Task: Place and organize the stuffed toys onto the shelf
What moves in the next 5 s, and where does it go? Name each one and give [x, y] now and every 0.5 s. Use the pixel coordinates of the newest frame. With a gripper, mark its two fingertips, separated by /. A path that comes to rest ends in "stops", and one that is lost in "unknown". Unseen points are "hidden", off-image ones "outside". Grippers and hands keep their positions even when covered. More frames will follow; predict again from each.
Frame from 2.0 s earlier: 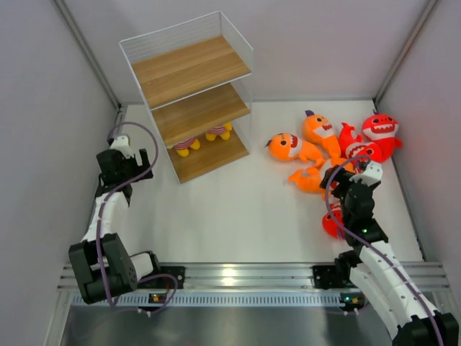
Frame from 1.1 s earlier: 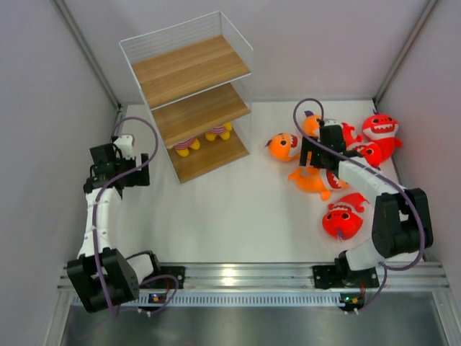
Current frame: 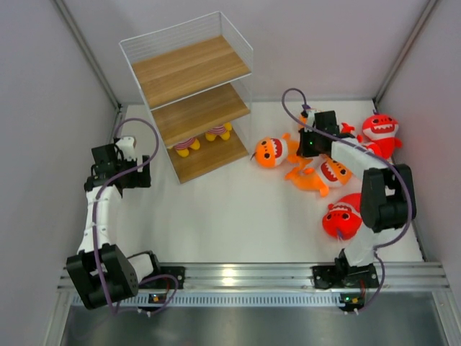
orange shark plush: [280, 152] [255, 109] [226, 64] [184, 76] [154, 90] [169, 109] [166, 114] [167, 114] [200, 42] [209, 35] [211, 38]
robot's left gripper: [125, 179]/[150, 179] [120, 165]/[146, 167] [100, 117]/[135, 126] [121, 98]/[150, 114] [130, 101]/[130, 101] [140, 123]/[140, 123] [143, 127]/[143, 127] [143, 128]/[145, 129] [105, 116]/[139, 126] [105, 121]/[138, 129] [107, 123]/[140, 132]
robot's right gripper: [299, 153]/[300, 153] [328, 79]/[329, 79] [278, 49]/[279, 49] [203, 74]/[204, 74] [179, 105]/[183, 102] [217, 136]/[244, 105] [182, 125]/[198, 94] [191, 113]/[191, 112] [225, 56]/[226, 55] [225, 51]/[226, 51] [215, 48]/[236, 51]

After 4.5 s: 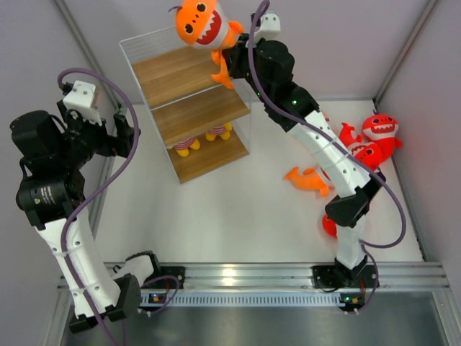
orange shark plush: [209, 35] [211, 38] [213, 41] stops
orange shark plush: [319, 129] [319, 129] [319, 129] [319, 129] [319, 129] [307, 132] [301, 135] [323, 84] [268, 24] [188, 44] [179, 37]
robot's left gripper: [105, 121]/[138, 129] [107, 123]/[140, 132] [109, 129]/[141, 137] [111, 136]/[142, 143] [108, 137]/[139, 143] [112, 137]/[141, 142] [112, 137]/[142, 142] [110, 137]/[141, 144] [110, 142]/[141, 149] [112, 146]/[143, 154] [112, 147]/[144, 155]
robot's right gripper: [225, 51]/[226, 51] [215, 48]/[236, 51] [226, 48]/[259, 44] [342, 80]/[363, 85] [331, 135]/[340, 139] [314, 143]/[325, 145] [311, 148]/[313, 148] [334, 100]/[335, 101] [275, 39]/[277, 39] [200, 69]/[201, 69] [195, 61]/[197, 61]

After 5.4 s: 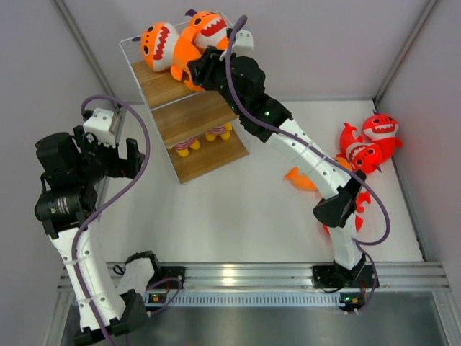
orange shark plush: [171, 53] [171, 53] [177, 50] [179, 47] [180, 51] stops
orange shark plush: [321, 176] [321, 176] [321, 176] [321, 176] [321, 176] [321, 176] [321, 176] [319, 168] [317, 158] [321, 143] [327, 131]
red shark plush: [359, 150] [359, 150] [359, 150] [359, 150] [359, 150] [359, 150] [359, 150] [360, 150] [361, 149] [366, 147] [370, 145]
robot's right gripper: [188, 64]/[200, 64] [192, 67]/[193, 67] [201, 61]/[202, 62] [199, 64]/[201, 64] [193, 61]/[211, 69] [216, 62]/[251, 59] [333, 166]/[352, 181] [315, 171]/[330, 184] [310, 158]/[328, 174] [318, 143]/[327, 156] [333, 150]/[333, 150]

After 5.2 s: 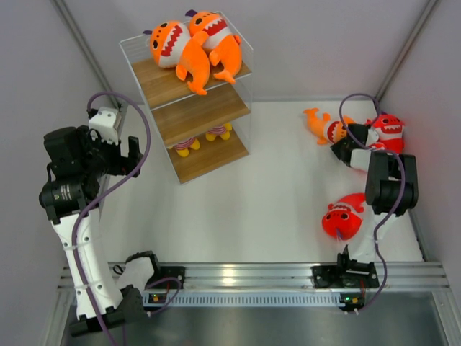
orange shark plush: [330, 128] [330, 126] [330, 126] [316, 127] [261, 145] [200, 169] [175, 166] [168, 155] [166, 147] [169, 114] [172, 40]
robot's left gripper: [112, 149]/[143, 156] [113, 149]/[143, 156] [113, 149]/[143, 156] [116, 149]/[145, 156] [132, 148]/[158, 158] [147, 152]/[169, 166] [161, 162]/[165, 165] [154, 152]/[155, 152] [152, 146]/[152, 146] [134, 140]/[150, 144] [98, 141]/[132, 140]
robot's right gripper: [335, 149]/[335, 149] [340, 120]/[353, 138] [337, 122]/[350, 137] [341, 132]/[342, 132] [273, 141]/[274, 139] [195, 164]/[195, 163] [173, 166]/[173, 165] [186, 159]/[203, 127] [182, 177]/[195, 159] [180, 166]/[180, 165] [201, 56]/[202, 56]

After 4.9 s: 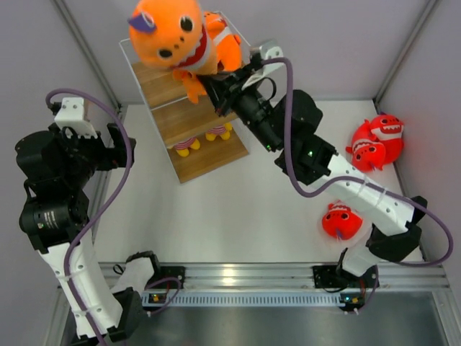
orange shark plush: [176, 41] [145, 36] [144, 44] [144, 47] [145, 47] [149, 43] [146, 44] [145, 46] [145, 47] [150, 48] [152, 49]
robot's left gripper: [99, 139]/[133, 139] [98, 143]/[132, 142] [102, 143]/[135, 143] [87, 106]/[120, 107] [96, 58]/[124, 58] [104, 54]/[130, 50] [98, 57]/[125, 50] [97, 58]/[125, 51] [98, 58]/[126, 51] stops
robot's right gripper: [198, 73]/[199, 72] [178, 61]/[179, 60] [180, 63]/[181, 63] [174, 71]/[175, 71] [171, 74]/[173, 74] [153, 83]/[175, 77] [152, 83]/[167, 77] [151, 77]/[175, 69] [159, 82]/[166, 81] [159, 82]/[161, 81] [160, 80]/[162, 79]

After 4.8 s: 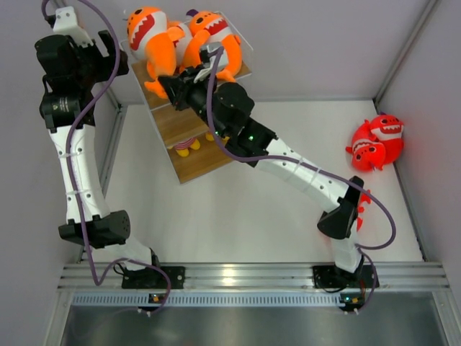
orange shark plush: [185, 52] [184, 52] [184, 53] [184, 53] [184, 54] [183, 53] [183, 46] [182, 35] [184, 36] [185, 42] [185, 44]
orange shark plush: [153, 48] [150, 51] [147, 54] [146, 56] [146, 57] [146, 57] [146, 57] [148, 59] [153, 62] stops
robot's right gripper: [160, 77]/[163, 76] [159, 89]/[161, 88] [155, 97]/[175, 89] [169, 80]/[192, 68] [190, 44]/[213, 37] [186, 60]/[197, 56] [193, 50]/[195, 49] [194, 42]/[197, 41] [191, 48]/[193, 48] [178, 60]/[201, 52] [187, 43]/[216, 32]

